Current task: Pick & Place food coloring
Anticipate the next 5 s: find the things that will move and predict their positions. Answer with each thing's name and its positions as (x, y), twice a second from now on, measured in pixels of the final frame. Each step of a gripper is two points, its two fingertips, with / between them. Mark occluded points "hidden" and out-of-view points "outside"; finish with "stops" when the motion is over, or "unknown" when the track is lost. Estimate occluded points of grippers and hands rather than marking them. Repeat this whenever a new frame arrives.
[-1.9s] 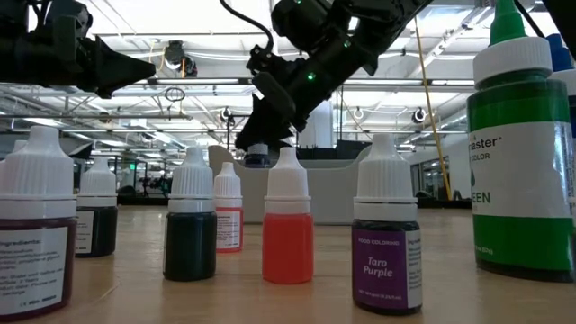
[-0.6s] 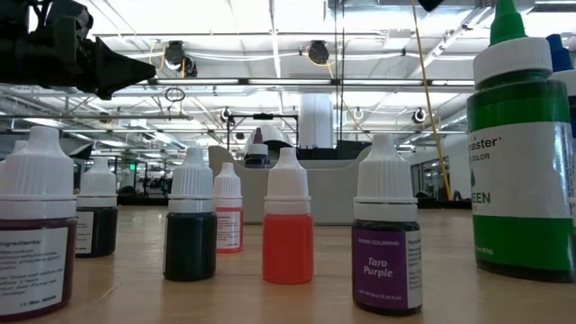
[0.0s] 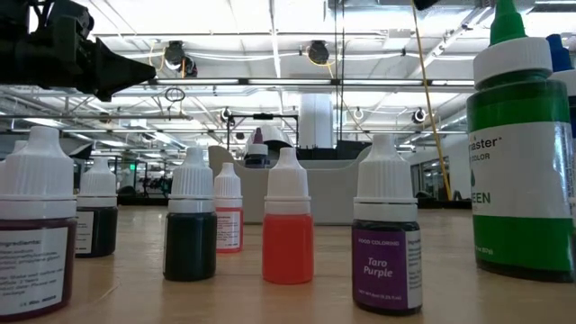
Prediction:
robot's left gripper: (158, 73)/(157, 72) (158, 74)/(157, 72) (155, 59)/(153, 57) (155, 59)/(153, 57) (155, 60)/(153, 58) (155, 59)/(153, 56) (156, 63)/(154, 60) (167, 56)/(165, 52) (238, 29)/(236, 25) outside (446, 46)/outside
robot's right gripper: outside outside outside outside outside outside outside (450, 6)/(450, 6) (439, 55)/(439, 55) (461, 60)/(461, 60) (481, 51)/(481, 51)

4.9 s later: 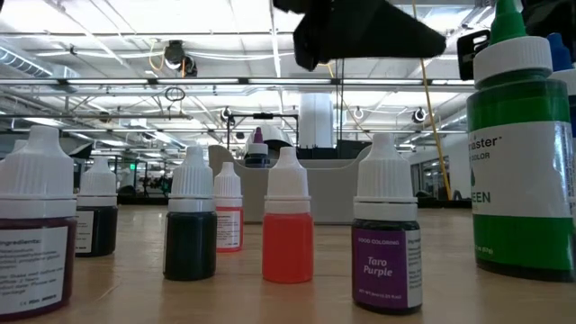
large green food coloring bottle: (521, 148) (521, 148) (521, 148) (521, 148) (519, 148) (516, 113) (322, 2) (267, 39) (261, 87) (255, 135) (251, 162)
robot's left gripper: (446, 39)/outside (472, 78)/outside (496, 83)/outside (492, 90)/outside (504, 80)/(553, 38) (507, 36)/outside outside (276, 12)/(283, 4) (263, 79)/(270, 73) (256, 111)/(263, 107) (258, 139)/(267, 137)

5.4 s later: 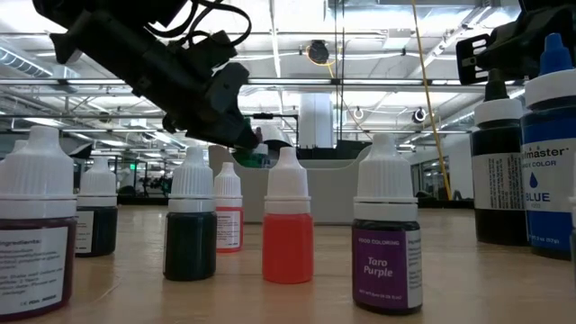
robot's left gripper: (250, 148)/(258, 147) (242, 158)/(252, 156) (248, 139)/(265, 134) (220, 37)/(226, 23) (186, 53)/(185, 52) (186, 22)/(186, 22) (169, 82)/(169, 81) (164, 90)/(164, 90) (165, 92)/(163, 89) (159, 107)/(157, 105) (158, 108)/(156, 105)
robot's right gripper: (481, 60)/(481, 60) (481, 60)/(481, 60) (481, 62)/(481, 62) (483, 66)/(483, 66) (481, 71)/(481, 71) (471, 52)/(471, 52) (462, 41)/(462, 41) outside outside outside outside

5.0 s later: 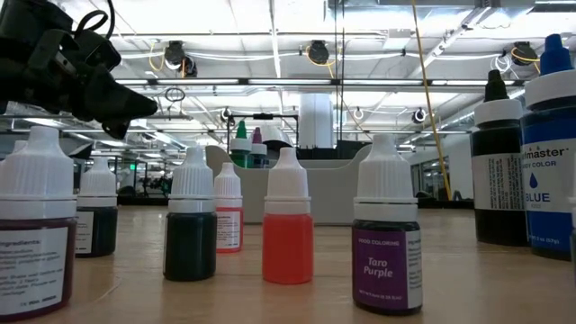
large blue food coloring bottle: (560, 153) (560, 153) (560, 153) (560, 153) (558, 153) (553, 154) hidden hidden (287, 58) (284, 100) (281, 143)
robot's right gripper: outside outside outside/(554, 88) (534, 100)/(524, 119) (536, 119)/(527, 131) (557, 115)/(547, 127) outside outside (278, 46)/(283, 50) (268, 105)/(273, 105) (270, 121)/(276, 122)

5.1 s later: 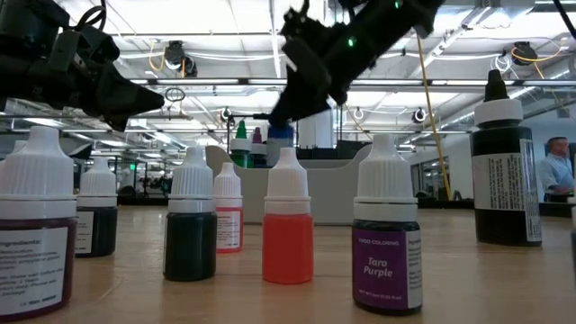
large blue food coloring bottle: (280, 151) (285, 166) (285, 174) stops
robot's right gripper: (271, 130)/(278, 130) (274, 138)/(281, 139) (272, 161)/(280, 160) (269, 160)/(281, 159) (257, 77)/(271, 85) outside (482, 13)/(482, 13) (533, 35)/(524, 41) (558, 67)/(495, 101) (514, 71)/(463, 101) (497, 107)/(450, 130)

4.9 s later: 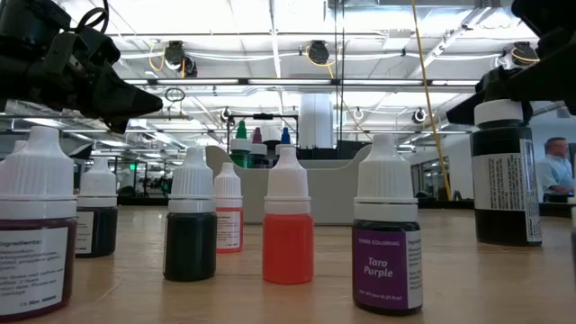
large black food coloring bottle: (504, 164) (499, 165) (494, 166) (459, 182) (424, 198) (389, 214) stops
robot's left gripper: (164, 104)/(162, 102) (164, 104)/(162, 102) (164, 104)/(162, 102) (164, 102)/(163, 100) (159, 98)/(157, 95) (180, 69)/(177, 66) (301, 37)/(296, 36) (445, 83)/(398, 102) (452, 176)/(395, 208) (438, 231)/(395, 256) (439, 227)/(411, 245)
robot's right gripper: (496, 99)/(450, 123) (491, 117)/(450, 135) (476, 105)/(455, 117) outside (435, 61)/(435, 61) (444, 138)/(444, 138) (458, 154)/(458, 154) (469, 169)/(469, 169) (473, 172)/(473, 172) stops

